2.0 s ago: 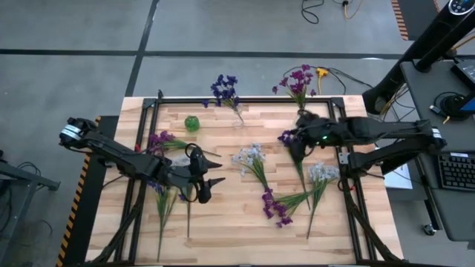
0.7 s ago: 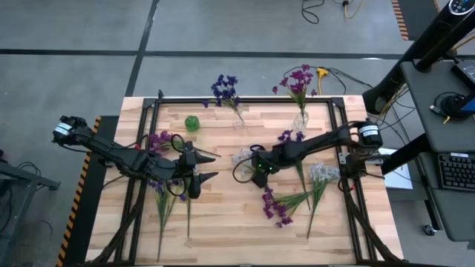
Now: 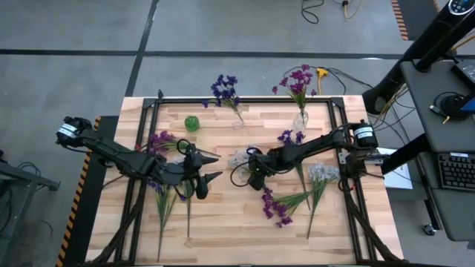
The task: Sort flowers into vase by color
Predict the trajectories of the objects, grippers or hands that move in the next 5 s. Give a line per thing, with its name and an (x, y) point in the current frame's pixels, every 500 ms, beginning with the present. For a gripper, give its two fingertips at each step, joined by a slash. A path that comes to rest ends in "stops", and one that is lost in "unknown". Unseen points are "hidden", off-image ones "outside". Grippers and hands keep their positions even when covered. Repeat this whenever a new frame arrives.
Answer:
white flower bunch: (251, 165) (251, 165) (248, 160) (246, 160) (244, 161) (242, 162) (235, 159) (226, 155) (216, 150) (196, 125) (179, 101)
robot's left gripper: (219, 161)/(222, 172) (219, 160)/(223, 171) (220, 167)/(222, 179) (225, 175)/(226, 188) (242, 171)/(244, 183) (250, 171)/(252, 183) (254, 176)/(254, 177) (252, 176)/(252, 176) (233, 164)/(233, 164) (200, 131)/(200, 131) (190, 110)/(190, 110)
robot's right gripper: (253, 177)/(259, 169) (255, 171)/(257, 169) (251, 166)/(252, 165) (248, 161)/(248, 160) (243, 171)/(243, 170) (243, 171)/(242, 170) (243, 171)/(242, 169) (246, 173)/(244, 163) (255, 169)/(253, 158) (254, 166)/(254, 155) (255, 157)/(256, 147)

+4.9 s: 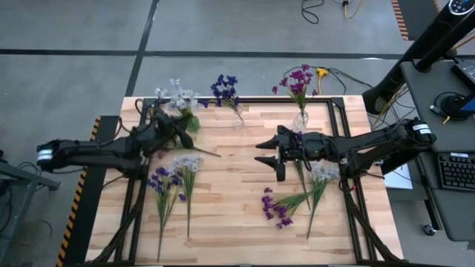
white flower bunch: (179, 102) (179, 96) (180, 90) (180, 86) (181, 88) (183, 90) (186, 88) (187, 83) stops
robot's left gripper: (193, 114)/(193, 114) (185, 99)/(185, 99) (188, 99)/(188, 99) (188, 98)/(188, 98) (188, 100)/(189, 101) (186, 104)/(191, 107) (177, 113)/(186, 118) (178, 122)/(186, 128) (185, 144)/(191, 152) (184, 170)/(191, 177) (181, 182)/(189, 188)
robot's right gripper: (255, 157)/(256, 147) (255, 156)/(256, 146) (255, 156)/(256, 146) (255, 156)/(256, 146) (255, 156)/(256, 146) (255, 156)/(257, 147) (256, 157)/(257, 148) (267, 160)/(269, 152) (280, 164)/(284, 158) (298, 166)/(304, 160) (300, 176)/(306, 170)

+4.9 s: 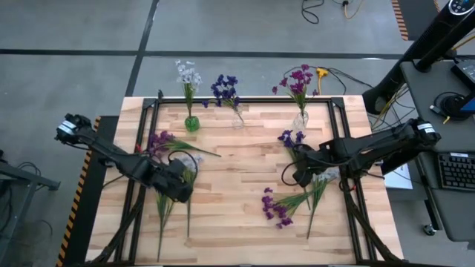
white flower bunch: (188, 174) (188, 174) (188, 174) (188, 174) (189, 175) (199, 177) (209, 180) (207, 177) (212, 175) (224, 183) (224, 183)
dark blue flower bunch: (165, 193) (165, 193) (165, 193) (165, 193) (165, 193) (167, 192) (173, 192) (176, 191) stops
robot's left gripper: (182, 181)/(189, 188) (187, 185)/(195, 191) (184, 196)/(193, 201) (184, 207)/(193, 211) (186, 208)/(189, 209) (187, 208)/(187, 208) (189, 207)/(189, 207) (182, 195)/(182, 195) (184, 188)/(184, 188) (189, 186)/(189, 186) (198, 198)/(200, 203)
robot's right gripper: (300, 175)/(306, 170) (299, 175)/(305, 169) (299, 175)/(305, 169) (299, 175)/(304, 169) (298, 175)/(303, 169) (297, 175)/(302, 169) (295, 175)/(300, 168) (291, 173)/(295, 166) (289, 171)/(294, 164) (282, 170)/(286, 162) (282, 170)/(286, 162)

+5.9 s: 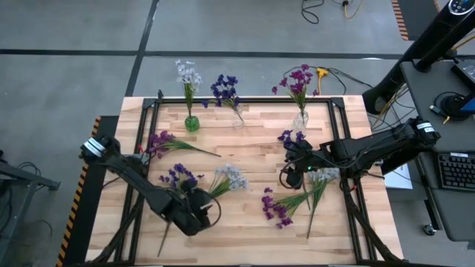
white flower bunch: (224, 183) (224, 183) (224, 183) (224, 182) (228, 188) (235, 184) (241, 181) (248, 178) (260, 178) (262, 176) (262, 173)
robot's left gripper: (209, 197)/(212, 205) (207, 192)/(209, 199) (207, 192)/(210, 200) (207, 192)/(209, 199) (208, 196)/(208, 197) (208, 191)/(208, 192) (211, 186)/(211, 186) (230, 186)/(230, 186) (247, 183)/(247, 183) stops
robot's right gripper: (281, 170)/(284, 162) (281, 169)/(284, 161) (281, 169)/(284, 161) (281, 169)/(284, 161) (281, 169)/(283, 161) (281, 169)/(283, 161) (272, 169)/(274, 160) (269, 174)/(269, 164) (263, 180)/(262, 169) (246, 189)/(244, 178) (238, 189)/(237, 179)

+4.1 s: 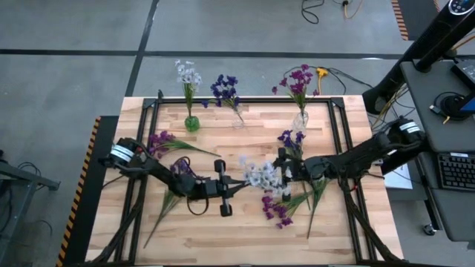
white flower bunch: (263, 178) (262, 176) (261, 173) (261, 170) (253, 168) (246, 168) (239, 164) (218, 145) (198, 125) (182, 108) (182, 100)
robot's left gripper: (248, 183)/(248, 183) (248, 182)/(248, 182) (248, 182)/(248, 182) (246, 176)/(247, 181) (246, 170)/(249, 181) (247, 169)/(250, 178) (248, 173)/(249, 174) (238, 163)/(238, 164) (203, 131)/(203, 131) (193, 108)/(193, 108) (191, 100)/(191, 100)
robot's right gripper: (259, 182)/(258, 171) (242, 189)/(241, 178) (238, 188)/(237, 180) (238, 183)/(238, 183) (241, 176)/(241, 176) (241, 176)/(241, 176) (241, 177)/(241, 174) (245, 179)/(245, 169) (249, 173)/(250, 162) stops

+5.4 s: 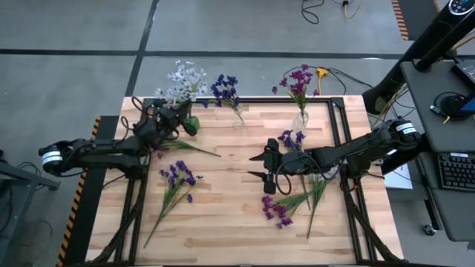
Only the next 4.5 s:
white flower bunch: (182, 93) (179, 91) (176, 91) (180, 90) (185, 92) (187, 98) (181, 107) (178, 112) (183, 112) (184, 112)
robot's left gripper: (191, 101)/(191, 101) (189, 98)/(189, 98) (188, 97)/(188, 97) (189, 98)/(190, 98) (189, 100)/(192, 102) (185, 103)/(193, 108) (180, 109)/(189, 115) (176, 110)/(185, 116) (170, 116)/(182, 125) (160, 118)/(172, 126)
robot's right gripper: (248, 171)/(249, 160) (248, 170)/(249, 160) (248, 170)/(249, 160) (248, 170)/(249, 160) (248, 170)/(249, 160) (248, 170)/(249, 160) (249, 171)/(250, 160) (249, 171)/(250, 160) (249, 171)/(251, 160) (269, 170)/(273, 162)

